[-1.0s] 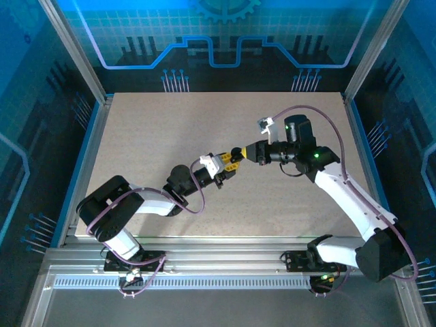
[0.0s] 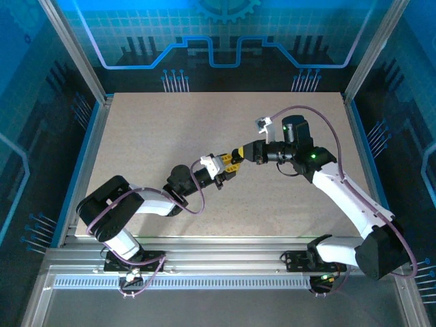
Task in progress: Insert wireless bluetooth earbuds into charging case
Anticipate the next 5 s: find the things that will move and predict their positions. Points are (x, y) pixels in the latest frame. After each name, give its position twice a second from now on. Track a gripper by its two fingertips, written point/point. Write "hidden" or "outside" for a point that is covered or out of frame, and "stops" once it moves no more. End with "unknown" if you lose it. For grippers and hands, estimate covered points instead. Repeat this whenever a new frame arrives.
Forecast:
robot's right gripper: (241, 151)/(243, 151) (240, 152)/(242, 152) (241, 154)/(243, 155) (242, 157)/(244, 158) (251, 153)/(253, 154) (250, 150)/(252, 152) stops

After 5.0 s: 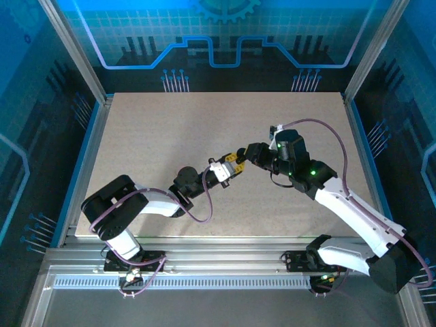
black earbud charging case: (241, 155) (240, 155) (242, 158) (242, 161) (242, 164) (239, 164) (236, 163) (232, 162) (223, 154) stops
robot's left gripper: (241, 156)/(244, 162) (240, 156)/(244, 162) (242, 157)/(246, 164) (241, 163)/(244, 170) (242, 165)/(245, 172) (242, 166)/(245, 173) (240, 161)/(243, 168) (238, 156)/(240, 157) (204, 150)/(217, 149) (138, 157)/(163, 155) (139, 159)/(162, 160)
robot's right gripper: (248, 151)/(250, 152) (246, 150)/(251, 153) (252, 145)/(263, 148) (251, 159)/(258, 150) (248, 172)/(251, 158) (247, 175)/(248, 163) (255, 169)/(258, 159) (266, 156)/(274, 155) (275, 158)/(290, 159) (285, 153)/(308, 151) (281, 157)/(303, 153)

